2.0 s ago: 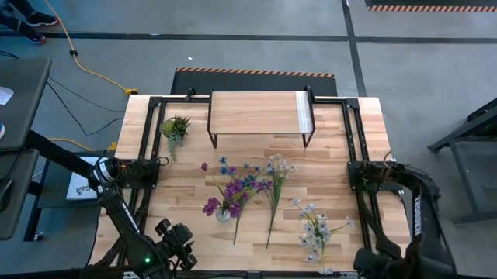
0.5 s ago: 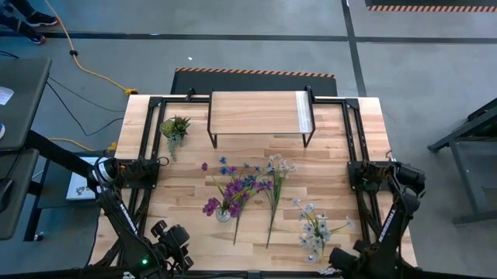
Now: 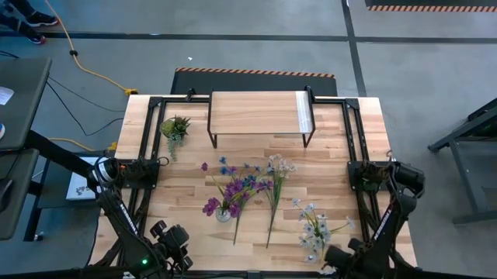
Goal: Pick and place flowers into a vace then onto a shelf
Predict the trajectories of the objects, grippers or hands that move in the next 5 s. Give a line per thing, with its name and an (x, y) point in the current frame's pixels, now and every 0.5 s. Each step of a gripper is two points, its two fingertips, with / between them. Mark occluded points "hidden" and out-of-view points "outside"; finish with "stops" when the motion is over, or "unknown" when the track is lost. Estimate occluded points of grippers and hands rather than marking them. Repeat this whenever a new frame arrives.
pale blue and white flower bunch: (316, 233) (316, 233) (316, 233) (316, 233) (315, 232) (308, 228) (307, 228) (312, 231) stops
robot's right gripper: (343, 272)/(344, 272) (344, 272)/(344, 272) (343, 271)/(343, 270) (339, 268)/(339, 268) (336, 264)/(336, 264) (332, 260)/(332, 260) (338, 267)/(338, 267) (343, 270)/(343, 270) (340, 266)/(340, 266) (333, 262)/(333, 262) (330, 259)/(330, 259)

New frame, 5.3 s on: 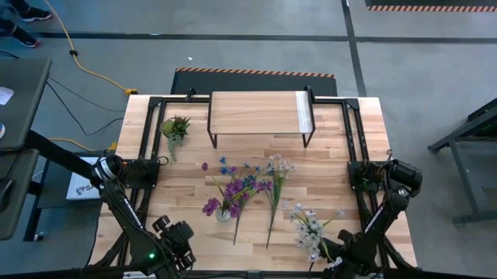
pale blue and white flower bunch: (311, 232) (307, 230) (302, 228) (294, 224) (284, 217) (294, 224) stops
robot's left gripper: (181, 232)/(188, 241) (181, 232)/(188, 241) (182, 232)/(188, 241) (182, 232)/(188, 241) (181, 232)/(187, 241) (181, 230)/(187, 240) (179, 227)/(185, 236) (176, 224)/(182, 233) (176, 226)/(183, 234) (185, 237)/(194, 244) (199, 249)/(207, 256)
robot's right gripper: (329, 258)/(329, 258) (326, 255)/(326, 255) (322, 251)/(322, 251) (318, 244)/(318, 244) (322, 240)/(322, 240) (332, 246)/(333, 246) (338, 225)/(338, 225) (350, 197)/(350, 197) (328, 156)/(328, 156) (310, 143)/(310, 143) (263, 172)/(263, 172)

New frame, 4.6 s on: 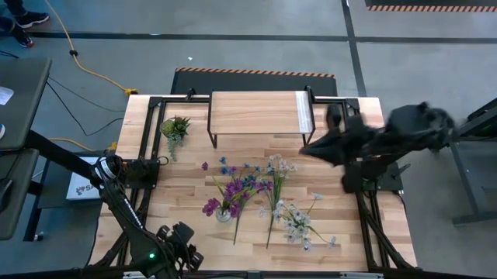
robot's left gripper: (188, 241)/(196, 247) (201, 251)/(208, 258) (213, 251)/(221, 258) (216, 256)/(225, 260) (239, 250)/(248, 251) (231, 244)/(241, 244) (230, 241)/(239, 242) (230, 242)/(239, 243) (228, 243)/(238, 243) stops
robot's right gripper: (298, 152)/(298, 152) (260, 173)/(260, 173) (263, 176)/(263, 176) (273, 158)/(273, 158) (307, 145)/(307, 145) (325, 139)/(325, 139) (322, 145)/(322, 145) stops

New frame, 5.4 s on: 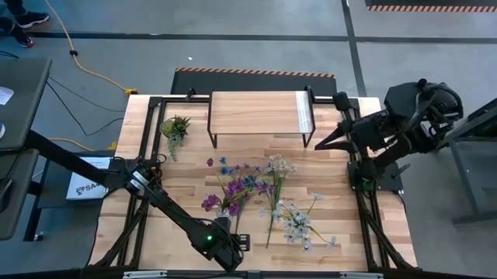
blue flower bunch: (242, 192) (242, 192) (242, 192) (242, 192) (242, 192) (240, 192) (239, 194) (239, 200) (239, 208) stops
pale pink flower bunch: (276, 188) (276, 188) (276, 188) (276, 188) (276, 188) (276, 188) (276, 188) (276, 192) (275, 199) stops
robot's left gripper: (230, 243)/(237, 243) (232, 242)/(237, 242) (232, 242)/(237, 243) (232, 242)/(237, 242) (231, 242)/(236, 242) (233, 242)/(235, 242) (234, 245)/(235, 245) (229, 256)/(230, 256) (225, 263)/(227, 263) (226, 266)/(229, 266) (226, 264)/(232, 265)

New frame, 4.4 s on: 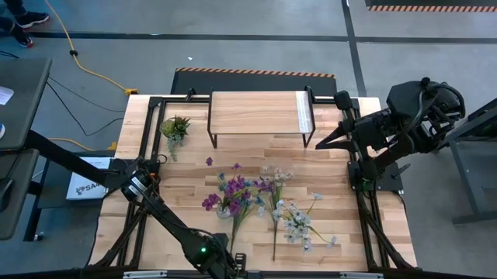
robot's left gripper: (226, 265)/(229, 265) (226, 265)/(231, 266) (231, 258)/(237, 258) (232, 245)/(238, 246) (231, 248)/(237, 249) (232, 249)/(235, 249) (233, 250)/(234, 250) (235, 247)/(239, 247) (237, 248)/(241, 248) (234, 249)/(238, 250) (227, 251)/(231, 252)

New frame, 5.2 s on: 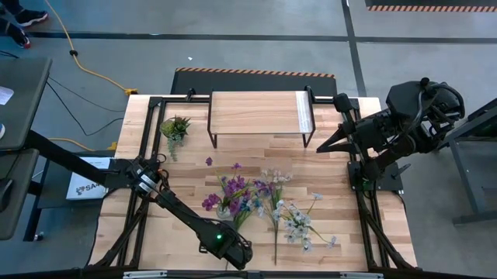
robot's left gripper: (224, 252)/(228, 252) (221, 252)/(225, 252) (222, 252)/(223, 252) (224, 251)/(225, 251) (225, 249)/(226, 249) (226, 244)/(229, 245) (226, 240)/(233, 241) (225, 239)/(233, 240) (225, 240)/(232, 241) (230, 242)/(232, 242) (231, 245)/(233, 245)

